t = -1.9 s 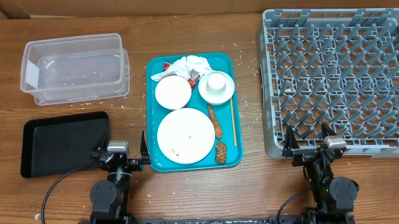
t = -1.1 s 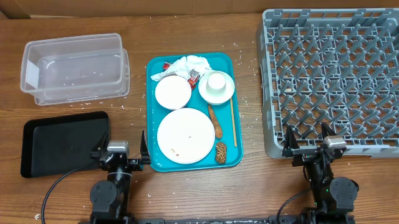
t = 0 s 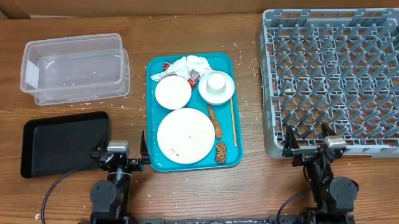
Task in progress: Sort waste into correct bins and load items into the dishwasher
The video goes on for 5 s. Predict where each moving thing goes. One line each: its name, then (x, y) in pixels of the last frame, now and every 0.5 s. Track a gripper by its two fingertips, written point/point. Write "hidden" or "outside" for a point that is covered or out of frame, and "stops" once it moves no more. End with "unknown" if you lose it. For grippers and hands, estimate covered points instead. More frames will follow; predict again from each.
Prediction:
large crumpled white napkin: (172, 69) (172, 69) (172, 69) (172, 69) (172, 69) (172, 69) hidden hidden (173, 59) hidden (87, 72)
robot's left gripper: (108, 132)/(142, 132) (135, 123)/(166, 140) (134, 109)/(165, 119) (159, 74)/(186, 77) (154, 44)/(185, 47) (169, 60)/(194, 63) (166, 68)/(186, 71) (168, 66)/(179, 68) (172, 68)/(172, 68) (141, 25)/(141, 25) (56, 45)/(89, 31)

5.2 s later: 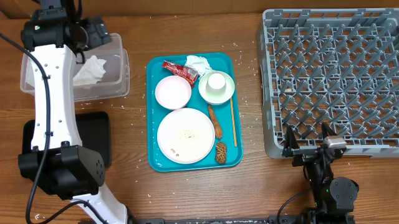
red wrapper: (181, 71) (181, 71) (181, 71) (181, 71) (181, 71) (182, 72) (183, 73) (169, 68) (147, 60) (124, 51) (113, 54)
robot's left gripper: (74, 47)/(106, 34) (149, 44)/(179, 41) (163, 66)/(187, 56) (171, 66)/(187, 50) (176, 68)/(190, 51) (174, 72)/(187, 56) (179, 70)/(184, 63) (180, 67)/(181, 66) (178, 61)/(178, 61) (139, 26)/(139, 26) (65, 54)/(80, 31)

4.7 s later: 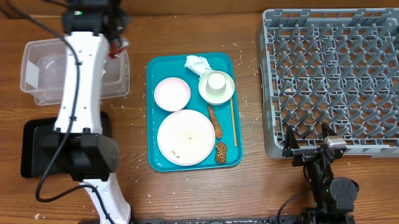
red wrapper: (115, 48) (112, 58) (109, 66) stops
small crumpled white napkin: (198, 65) (198, 65) (198, 65) (198, 65) (178, 49) (123, 20) (91, 61) (82, 72) stops
robot's left gripper: (109, 29)/(109, 29) (69, 61)/(87, 33) (150, 53)/(177, 37) (184, 70)/(207, 56) (191, 65)/(191, 65) (99, 14)/(99, 14) (67, 76)/(86, 51) (114, 68)/(144, 54) (152, 91)/(183, 86) (146, 104)/(165, 99) (149, 107)/(169, 102)

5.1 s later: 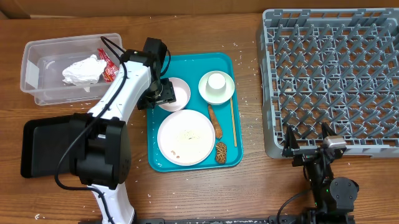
small pale pink bowl: (172, 94) (172, 94) (172, 94) (176, 83) (179, 76) (180, 75) (180, 75) (179, 74) (174, 74) (171, 73) (171, 73)
large white plate: (186, 138) (186, 138) (186, 138) (186, 138) (186, 138) (186, 138) (186, 138) (184, 135) (176, 125) (168, 116) (168, 116)
teal tray: (194, 112) (194, 112) (194, 112) (194, 112) (194, 112) (194, 112) (194, 112) (193, 112) (187, 111) (181, 111) (181, 111)
white cup on pale green saucer: (216, 87) (216, 87) (216, 87) (216, 87) (216, 87) (216, 87) (216, 87) (215, 87) (211, 87) (206, 87) (206, 87)
white rice: (188, 136) (188, 136) (188, 136) (188, 136) (188, 136) (188, 136) (188, 136) (186, 135) (178, 126) (171, 118) (171, 118)
robot's left gripper: (150, 107)/(170, 102) (156, 113)/(169, 109) (163, 119)/(163, 119) (168, 107)/(168, 107) (164, 100)/(168, 99) (153, 121)/(166, 119) (154, 129)/(173, 127) (160, 133)/(165, 133) (147, 123)/(151, 122) (133, 102)/(144, 99) (173, 120)/(185, 120)

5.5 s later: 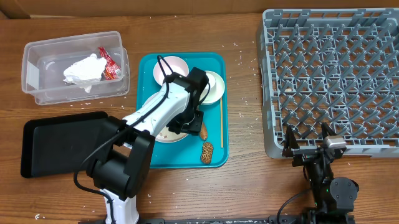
large white plate: (168, 116) (168, 116) (164, 123) (160, 124) (152, 119) (131, 116) (104, 117) (94, 119) (84, 121) (78, 120) (71, 114)
teal tray: (181, 111) (181, 111) (181, 111) (176, 113) stops
white rice: (171, 118) (171, 118) (168, 131) (164, 133) (157, 129) (140, 126) (115, 127) (101, 131) (88, 134) (81, 141) (78, 145)
robot's left gripper: (180, 133)/(192, 134) (183, 134)/(194, 137) (187, 133)/(188, 134) (180, 139)/(180, 139) (177, 126)/(177, 126) (158, 118)/(158, 118) (127, 108)/(127, 107) (102, 105)/(102, 105) (97, 102)/(97, 102) (83, 101)/(83, 101) (69, 97)/(69, 97)

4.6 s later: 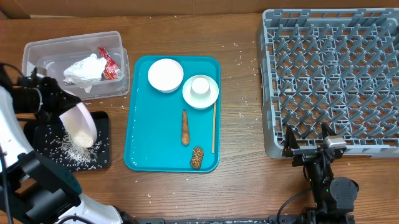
large white plate: (77, 119) (70, 113) (70, 117) (89, 117) (121, 116) (147, 117) (150, 125) (153, 132) (155, 135) stops
robot's left gripper: (79, 101)/(79, 101) (65, 96)/(65, 96) (54, 96)/(54, 96) (56, 97)/(56, 97) (70, 98)/(70, 98) (168, 110)/(168, 110) (181, 125)/(182, 125) (179, 133)/(179, 133) (180, 131)/(180, 131) (181, 134)/(182, 134) (184, 134)/(185, 134)

